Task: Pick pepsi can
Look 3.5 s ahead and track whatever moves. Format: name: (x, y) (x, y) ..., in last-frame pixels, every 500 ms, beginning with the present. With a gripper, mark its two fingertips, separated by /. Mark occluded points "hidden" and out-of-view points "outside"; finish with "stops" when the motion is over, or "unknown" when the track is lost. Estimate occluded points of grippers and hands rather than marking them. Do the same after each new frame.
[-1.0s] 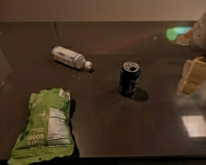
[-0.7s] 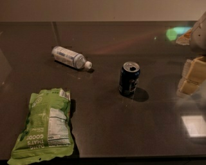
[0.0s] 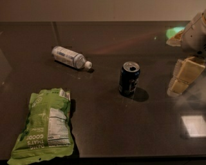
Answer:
dark blue Pepsi can: (129, 79) (129, 79) (129, 79) (129, 79) (129, 79) (129, 78) (127, 72) (125, 66)
robot gripper: (167, 43)/(171, 95) (154, 48)/(156, 94) (141, 53)/(142, 94) (134, 56)/(134, 93) (129, 58)/(129, 92) (126, 65)/(126, 83) (125, 58)/(124, 76) (124, 52)/(123, 69)

